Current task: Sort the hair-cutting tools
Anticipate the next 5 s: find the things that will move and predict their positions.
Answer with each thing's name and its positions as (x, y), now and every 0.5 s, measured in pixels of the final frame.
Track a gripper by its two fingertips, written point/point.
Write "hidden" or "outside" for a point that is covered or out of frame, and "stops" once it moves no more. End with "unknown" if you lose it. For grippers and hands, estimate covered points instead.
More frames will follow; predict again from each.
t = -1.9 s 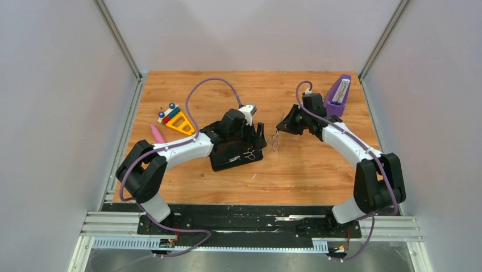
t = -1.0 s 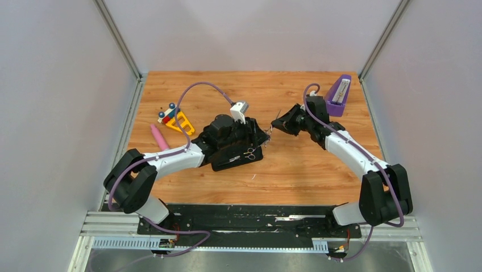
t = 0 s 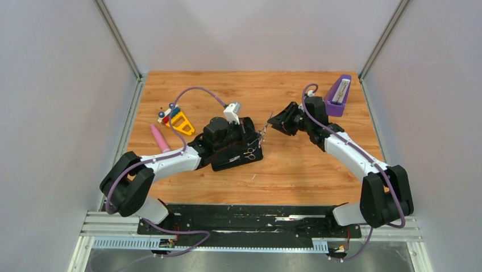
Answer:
large silver scissors: (264, 131) (213, 132) (208, 142) (220, 147) (230, 151) (230, 152) (230, 152) (231, 156) (232, 159) (234, 162) (234, 163)
black zippered tool case: (233, 144) (233, 144) (235, 144) (244, 145) (257, 145) stops
small silver scissors: (244, 156) (244, 156) (246, 156) (256, 158) (269, 158) stops
robot's left gripper: (260, 133)/(260, 133) (212, 134)/(212, 134) (203, 143)/(203, 143) (211, 148)/(211, 148) (222, 151)/(222, 151) (223, 152)/(223, 152) (223, 153)/(223, 153) (225, 158)/(225, 158) (226, 161)/(226, 161) stops
robot's right gripper: (269, 121)/(272, 125) (261, 133)/(268, 136) (257, 148)/(262, 147) (265, 148)/(266, 148) (280, 150)/(288, 149) (273, 147)/(282, 147) (270, 159)/(278, 158) (272, 151)/(282, 150) (283, 150)/(289, 150) (282, 153)/(284, 153) (283, 153)/(283, 153)

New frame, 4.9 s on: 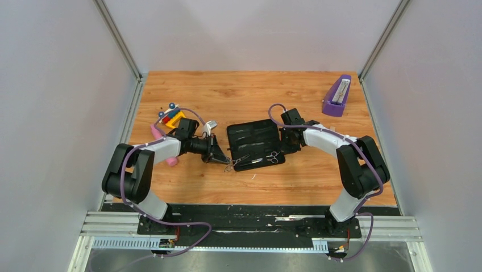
large silver scissors: (234, 163) (233, 163) (232, 163) (232, 163) (232, 163) (232, 163) (233, 163) (233, 163) (239, 159) (244, 156) (248, 154)
robot's left gripper: (229, 162)/(229, 162) (231, 160)/(232, 159) (221, 162)/(230, 157) (215, 162)/(225, 160) (218, 164)/(223, 163) (219, 163)/(223, 163) (221, 163)/(223, 163) (223, 160)/(223, 160) (228, 153)/(228, 153) (231, 151)/(231, 151) (238, 151)/(238, 151)

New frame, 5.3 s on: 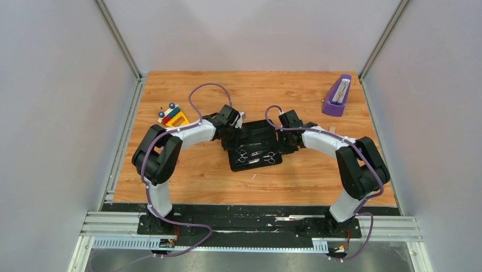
black zippered tool case: (253, 145) (253, 145) (253, 145) (252, 145) (245, 144) (239, 142) (246, 144) stops
small silver scissors: (264, 159) (264, 159) (263, 159) (263, 159) (261, 150) (252, 139) hidden hidden hidden hidden hidden
robot's left gripper: (241, 152)/(241, 152) (230, 146)/(246, 150) (234, 109)/(250, 117) (244, 123)/(255, 131) (228, 133)/(239, 136) (224, 141)/(237, 143) (246, 147)/(259, 149) (246, 149)/(259, 151) (246, 149)/(260, 150) (227, 137)/(241, 137) (234, 137)/(243, 137)
robot's right gripper: (279, 154)/(280, 154) (278, 154)/(281, 154) (269, 154)/(279, 153) (264, 172)/(270, 170) (265, 159)/(270, 158) (257, 144)/(262, 142) (263, 140)/(271, 141) (262, 136)/(268, 139) (259, 142)/(260, 143) stops

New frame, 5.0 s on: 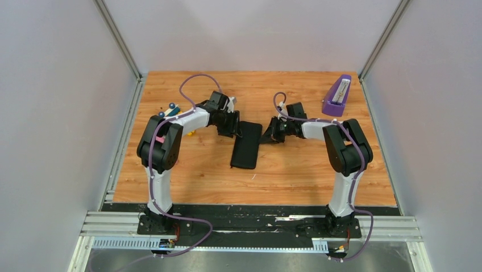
robot's left gripper: (234, 137)/(243, 136) (236, 144)/(242, 143) (239, 144)/(239, 144) (239, 144)/(239, 144) (239, 144)/(239, 144) (239, 144)/(239, 144) (237, 144)/(239, 143) (233, 150)/(244, 144) (241, 149)/(247, 144) (244, 146)/(245, 145) (240, 146)/(240, 145)
robot's right gripper: (259, 140)/(260, 141) (257, 133)/(258, 134) (260, 135)/(266, 136) (262, 159)/(267, 159) (251, 173)/(257, 171) (251, 175)/(254, 174) (253, 174)/(253, 174) (248, 168)/(249, 168) (244, 162)/(245, 162) (251, 165)/(252, 165) (270, 162)/(271, 162)

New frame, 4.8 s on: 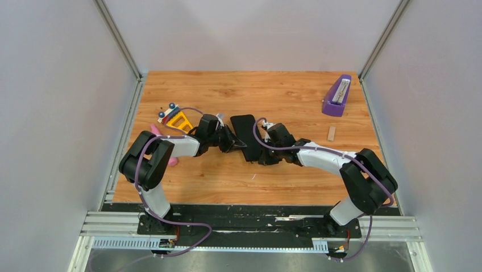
black zippered tool case: (248, 137) (245, 137) (245, 137) (245, 137) (245, 137) (245, 138) (245, 138) (244, 137) (243, 137) (242, 138) (231, 138)
robot's left gripper: (244, 146)/(244, 145) (240, 145)/(240, 145) (242, 146)/(243, 145) (241, 146)/(242, 146) (242, 146)/(242, 146) (241, 146)/(242, 145) (240, 148)/(243, 145) (240, 148)/(242, 146) (240, 146)/(242, 144) (229, 147)/(238, 140) (210, 158)/(223, 146)
robot's right gripper: (260, 162)/(260, 162) (261, 164)/(265, 163) (240, 159)/(247, 156) (244, 160)/(250, 157) (247, 166)/(252, 164) (248, 164)/(250, 163) (249, 167)/(250, 167) (258, 167)/(259, 167) (258, 164)/(259, 164) (263, 161)/(264, 161) (236, 163)/(237, 163)

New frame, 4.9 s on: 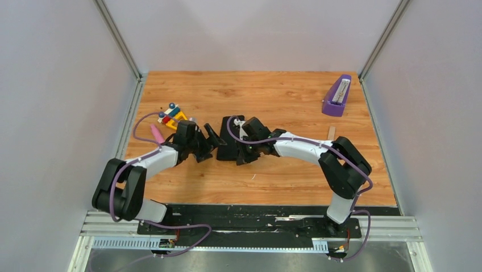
black zippered tool case: (231, 138) (231, 139) (237, 137) (247, 136) (247, 139) (246, 142) (245, 141) (245, 142) (240, 141) (235, 140) (234, 140)
robot's left gripper: (212, 154)/(225, 143) (214, 160)/(223, 149) (223, 152)/(223, 152) (231, 146)/(232, 145) (212, 150)/(226, 141) (223, 155)/(231, 148) (229, 150)/(229, 150) (224, 150)/(224, 150) (214, 138)/(228, 127) (216, 148)/(229, 139) (229, 154)/(235, 150)
robot's right gripper: (238, 163)/(239, 163) (233, 164)/(234, 164) (247, 163)/(247, 162) (258, 155)/(259, 155) (247, 162)/(247, 162) (238, 159)/(239, 159) (243, 157)/(243, 157) (277, 149)/(277, 149) (257, 161)/(258, 161) (236, 163)/(237, 163) (236, 163)/(237, 163)

